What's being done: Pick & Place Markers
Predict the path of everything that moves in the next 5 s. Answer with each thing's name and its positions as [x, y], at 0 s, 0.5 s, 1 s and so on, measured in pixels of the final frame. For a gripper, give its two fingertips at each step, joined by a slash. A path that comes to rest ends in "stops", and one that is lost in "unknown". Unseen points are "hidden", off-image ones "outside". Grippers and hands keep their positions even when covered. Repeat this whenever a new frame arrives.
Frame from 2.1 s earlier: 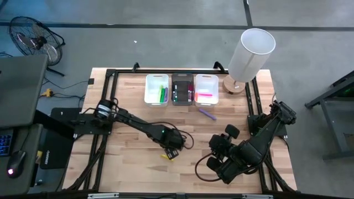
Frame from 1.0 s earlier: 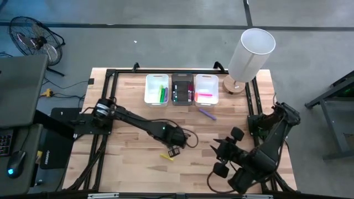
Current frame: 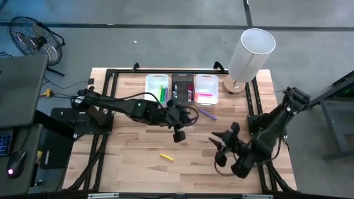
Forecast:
small purple marker: hidden hidden hidden [203, 122] [203, 122] [203, 120] [205, 117] [207, 113] [208, 105] [209, 98] hidden
robot's left gripper: [190, 120]/[190, 121] [200, 122]/[200, 124] [201, 122]/[201, 124] [201, 124]/[201, 125] [202, 124]/[202, 125] [202, 123]/[202, 127] [192, 114]/[194, 120] [186, 102]/[190, 109] [192, 96]/[195, 102] [192, 86]/[192, 93] [192, 87]/[191, 93]
robot's right gripper: [209, 138]/[212, 134] [209, 130]/[209, 125] [205, 126]/[205, 120] [204, 124]/[204, 119] [204, 121]/[204, 120] [204, 119]/[204, 118] [207, 113]/[207, 113] [208, 112]/[209, 112] [207, 101]/[208, 100] [211, 91]/[211, 91] [210, 90]/[211, 90]

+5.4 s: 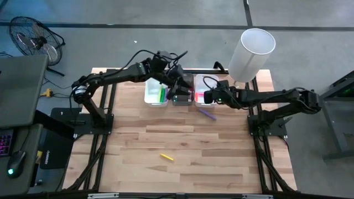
robot's left gripper: [192, 88]/[190, 94] [186, 92]/[185, 98] [186, 99]/[186, 105] [192, 113]/[195, 120] [193, 118]/[196, 125] [193, 120]/[195, 127] [193, 122]/[195, 129] [193, 122]/[195, 129] [192, 122]/[195, 129] [193, 122]/[195, 129] [196, 121]/[199, 128]
robot's right gripper: [210, 90]/[212, 90] [207, 91]/[213, 89] [203, 102]/[207, 98] [213, 118]/[217, 112] [215, 122]/[218, 116] [212, 121]/[217, 116] [211, 118]/[215, 114] [210, 121]/[214, 116] [212, 122]/[213, 121] [217, 132]/[218, 131] [218, 136]/[219, 135]

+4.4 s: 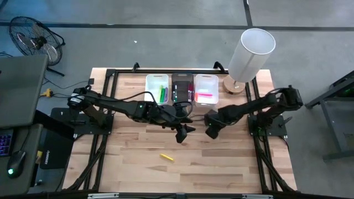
thick lavender marker: hidden hidden [216, 121] [214, 120] [211, 118] [209, 115] [209, 115] [207, 121] [192, 107] hidden [153, 84]
robot's left gripper: [193, 122]/[195, 129] [195, 121]/[197, 128] [202, 119]/[204, 126] [212, 117]/[213, 124] [212, 108]/[214, 115] [212, 110]/[213, 115] [212, 112]/[212, 114] [211, 114]/[211, 117] [199, 107]/[200, 109] [173, 88]/[175, 90] [158, 75]/[160, 76]
robot's right gripper: [215, 129]/[216, 127] [218, 137]/[219, 135] [218, 131]/[218, 129] [215, 126]/[215, 124] [212, 125]/[212, 123] [209, 123]/[209, 121] [209, 123]/[209, 121] [213, 121]/[214, 113] [220, 117]/[221, 110] [216, 116]/[219, 109] [212, 112]/[216, 106]

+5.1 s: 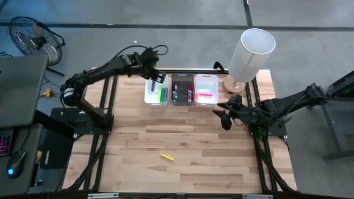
thick lavender marker: [153, 84] [152, 88] stops
robot's left gripper: [156, 75]/[158, 75] [155, 81]/[157, 81] [155, 83]/[158, 84] [155, 83]/[158, 84] [160, 87]/[163, 90] [164, 110]/[165, 114] [162, 129]/[163, 133] [159, 145]/[159, 149] [156, 146]/[154, 154] [156, 146]/[152, 155] [161, 150]/[157, 157]
robot's right gripper: [212, 111]/[216, 105] [212, 107]/[216, 102] [211, 109]/[215, 104] [211, 110]/[215, 105] [211, 113]/[215, 107] [212, 120]/[214, 114] [213, 124]/[214, 117] [213, 125]/[214, 118] [209, 139]/[210, 132] [208, 152]/[209, 145] [206, 159]/[207, 153]

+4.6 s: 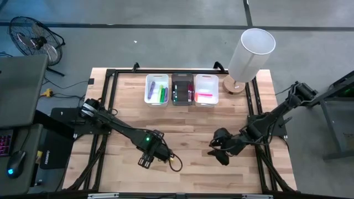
robot's left gripper: [156, 146]/[152, 155] [162, 150]/[157, 158] [165, 152]/[161, 160] [166, 152]/[163, 160] [167, 153]/[164, 159] [167, 154]/[166, 158] [167, 156]/[167, 157] [168, 155]/[167, 156] [174, 149]/[174, 150] [185, 146]/[185, 148] [194, 139]/[194, 141]
robot's right gripper: [208, 154]/[209, 147] [205, 161]/[207, 154] [204, 161]/[205, 154] [203, 160]/[205, 153] [203, 161]/[205, 154] [204, 161]/[206, 154] [206, 162]/[207, 155] [206, 162]/[207, 155] [211, 164]/[212, 157] [214, 164]/[216, 156] [213, 154]/[214, 146]

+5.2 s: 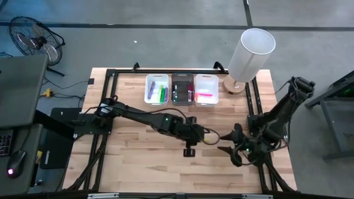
yellow marker: [205, 140] [218, 139] [223, 139] [223, 139] [222, 139] [222, 137] [223, 138] [223, 138] [221, 135] [215, 119] [210, 104]
robot's left gripper: [199, 139]/[199, 140] [215, 139]/[215, 141] [221, 139]/[221, 141] [222, 139]/[222, 141] [221, 136]/[221, 141] [215, 129]/[216, 142] [186, 112]/[190, 123] [173, 110]/[177, 118] [163, 109]/[166, 115] [149, 106]/[151, 111] [145, 107]/[145, 112]
robot's right gripper: [217, 148]/[219, 140] [220, 145]/[221, 136] [220, 145]/[221, 135] [221, 141]/[221, 138] [221, 140]/[221, 138] [221, 137]/[221, 136] [222, 138]/[222, 137] [222, 138]/[222, 137] [220, 135]/[220, 134] [210, 120]/[211, 119] [208, 101]/[209, 100]

